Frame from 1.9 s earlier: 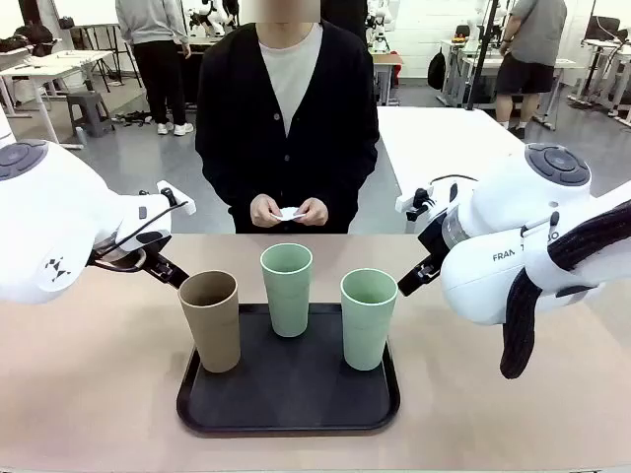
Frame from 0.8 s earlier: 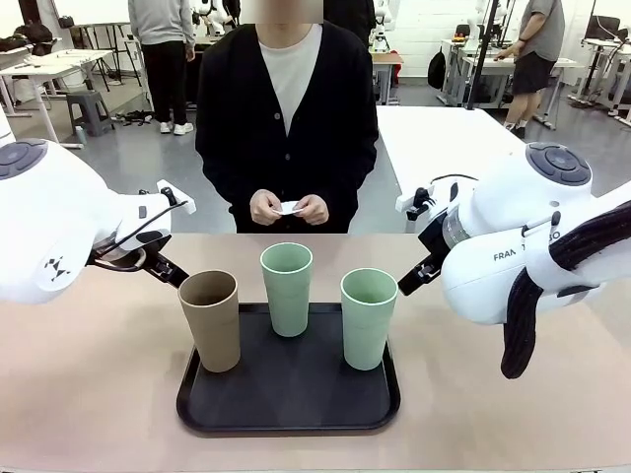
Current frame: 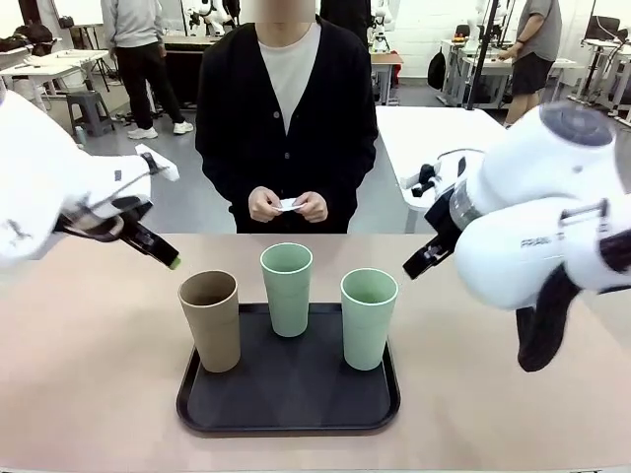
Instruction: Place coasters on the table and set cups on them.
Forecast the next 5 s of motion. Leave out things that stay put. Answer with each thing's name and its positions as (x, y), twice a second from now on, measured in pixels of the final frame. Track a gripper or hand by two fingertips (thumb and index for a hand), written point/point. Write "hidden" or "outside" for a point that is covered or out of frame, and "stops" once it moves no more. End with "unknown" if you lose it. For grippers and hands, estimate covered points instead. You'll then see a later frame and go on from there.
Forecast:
white paper coaster: (288, 204) (289, 203) (290, 202) (290, 203) (290, 201) (288, 201) (287, 202) (282, 203) (211, 219) (142, 258) (128, 273)
white paper coaster: (288, 205) (289, 204) (290, 203) (291, 204) (292, 202) (290, 202) (291, 202) (293, 201) (297, 198) stops
white paper coaster: (289, 205) (290, 204) (291, 203) (291, 204) (292, 202) (291, 202) (292, 203) (294, 202) (299, 199) stops
hand on the left: (280, 205)/(281, 211) (281, 204)/(282, 211) (281, 203)/(283, 210) (281, 203)/(283, 210) (280, 201)/(282, 209) (277, 201)/(279, 207) (276, 200)/(281, 209) (267, 201)/(274, 209) (199, 214)/(195, 219) (133, 249)/(122, 246) (139, 248)/(129, 244)
hand on the right: (294, 203)/(295, 210) (294, 202)/(297, 209) (296, 201)/(298, 209) (295, 201)/(299, 208) (299, 201)/(301, 209) (298, 200)/(295, 209) (301, 201)/(295, 210) (303, 201)/(296, 209) (310, 198)/(302, 205) stops
robot's left gripper: (178, 268)/(144, 246) (103, 279)/(70, 254) (102, 278)/(71, 257) (45, 224)/(51, 245) (21, 206)/(29, 250) (19, 208)/(23, 253) stops
robot's right gripper: (443, 252)/(408, 275) (500, 254)/(456, 282) (503, 256)/(459, 279) (564, 260)/(548, 239) (613, 264)/(629, 214) outside stops

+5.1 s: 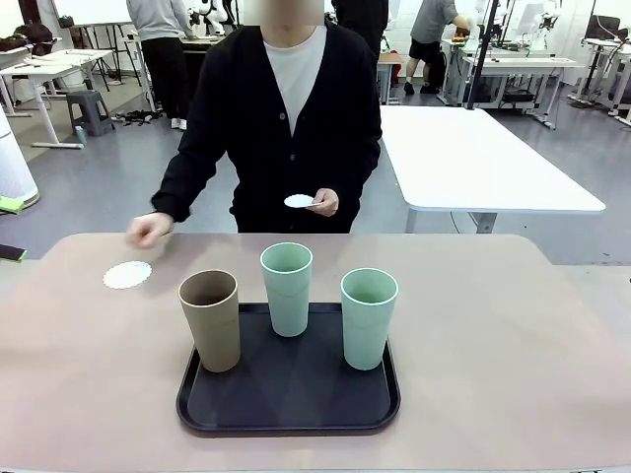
white paper coaster: (301, 201) (289, 201) (280, 201) (284, 201) (287, 202) (294, 202) stops
white paper coaster: (303, 202) (290, 202) (280, 202) (284, 202) (287, 202) (294, 202) stops
hand on the left: (144, 245)/(133, 242) (214, 221)/(211, 223) (271, 201)/(275, 207) (274, 201)/(278, 207) (278, 201)/(282, 208) (284, 201)/(288, 208) stops
hand on the right: (314, 202)/(306, 208) (299, 202)/(292, 207) (288, 202)/(282, 207) (291, 202)/(285, 207) (295, 201)/(289, 208) (302, 201)/(295, 208) stops
robot's left gripper: (21, 212)/(24, 256) (21, 212)/(24, 256) (21, 212)/(24, 256) (24, 222)/(24, 258) (71, 247)/(62, 242) (94, 275)/(91, 252) (89, 276)/(87, 253) (107, 280)/(115, 252) (145, 282)/(161, 248) (149, 293)/(168, 259) (148, 291)/(166, 256)

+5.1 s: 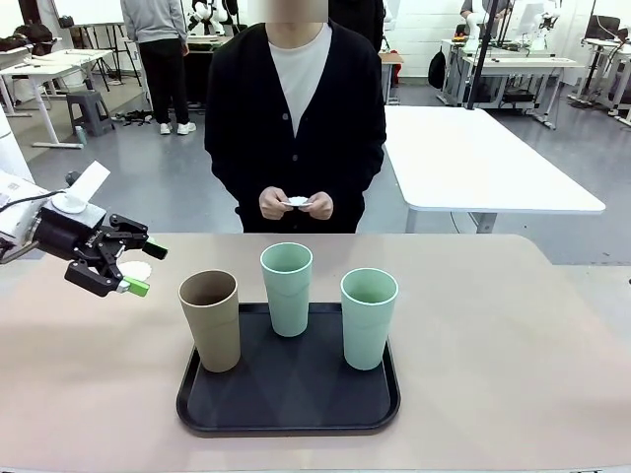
brown cup: (212, 320) (212, 320) (212, 320) (212, 320) (212, 320) (212, 320) (212, 320) (212, 320) (213, 320) (200, 283) (178, 223)
robot's left gripper: (147, 292)/(166, 257) (146, 301)/(166, 265) (156, 319)/(176, 283) (172, 328)/(192, 294) (181, 334)/(205, 298) (189, 337)/(214, 301) (199, 344)/(225, 309) (206, 349)/(232, 313) (222, 340)/(231, 328) (209, 338)/(232, 308) (181, 248)/(199, 220)

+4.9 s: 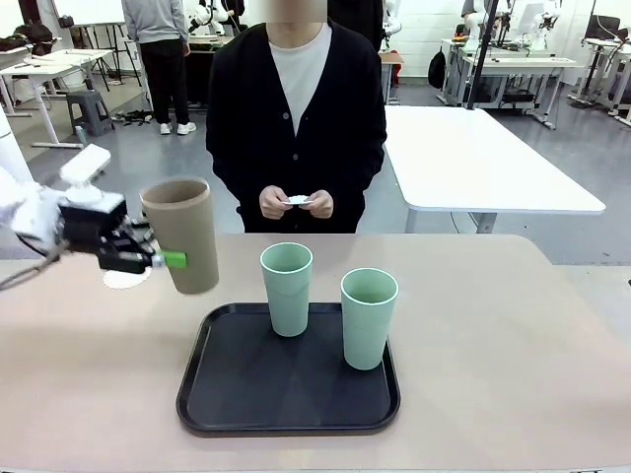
brown cup: (183, 235) (169, 200) (146, 193) (88, 178) (56, 166) (56, 166) (70, 181) (85, 205) (95, 225) (102, 233) (107, 235)
robot's left gripper: (188, 266)/(206, 237) (172, 224)/(191, 200) (167, 224)/(186, 202) (95, 202)/(111, 182) (64, 187)/(76, 168) (65, 186)/(77, 168) (71, 195)/(82, 177) (93, 222)/(104, 204) (99, 242)/(111, 225) (112, 256)/(121, 237) (117, 253)/(124, 234)

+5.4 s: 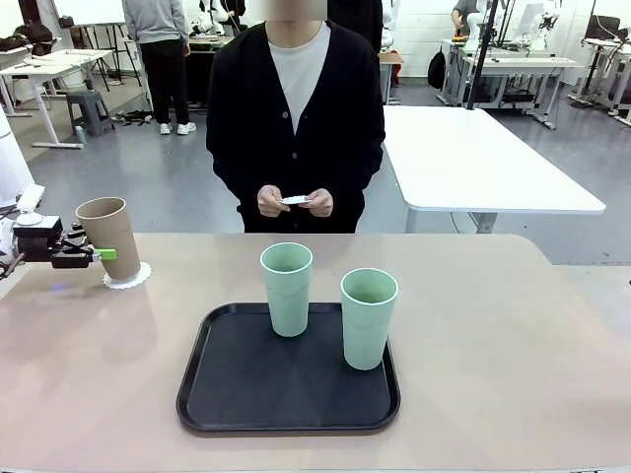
robot's left gripper: (117, 255)/(124, 236) (117, 256)/(125, 237) (119, 264)/(128, 244) (116, 264)/(127, 241) (111, 268)/(124, 245) (99, 275)/(113, 252) (54, 264)/(70, 240) (41, 242)/(48, 216) (53, 245)/(50, 222) stops

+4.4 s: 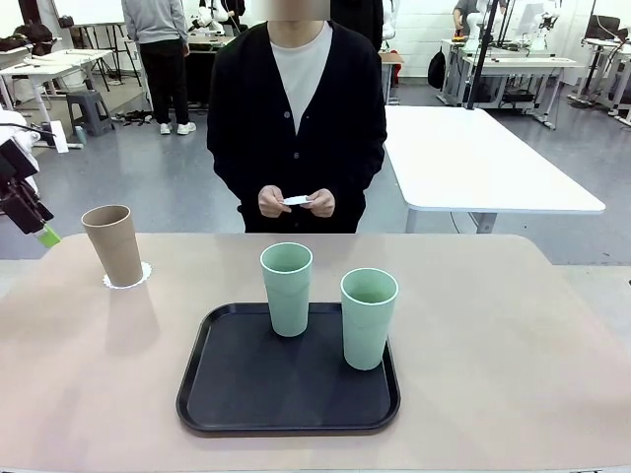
white paper coaster: (297, 200) (295, 200) (294, 200) (294, 199) (294, 199) (295, 199) (297, 199) (300, 198) (297, 200) (293, 228) (297, 268)
white paper coaster: (298, 200) (296, 200) (295, 200) (295, 199) (295, 199) (296, 199) (298, 199) (303, 198) (309, 198) stops
hand on the left: (283, 200)/(291, 211) (282, 200)/(290, 211) (281, 200)/(289, 211) (282, 199)/(289, 210) (282, 199)/(290, 209) (282, 199)/(290, 209) (282, 198)/(290, 207) (284, 198)/(290, 206) (282, 200)/(288, 207) (278, 223)/(278, 229) (288, 237)/(281, 246)
hand on the right: (308, 198)/(301, 205) (306, 198)/(299, 205) (305, 198)/(298, 205) (305, 198)/(298, 204) (306, 197)/(298, 204) (306, 197)/(299, 205) (309, 196)/(301, 204) (313, 196)/(305, 203) (319, 196)/(311, 203) (326, 195)/(318, 202) (325, 195)/(317, 202)
robot's left gripper: (54, 244)/(50, 222) (53, 244)/(49, 222) (64, 261)/(34, 254) (64, 277)/(27, 275) (21, 241)/(14, 257) outside stops

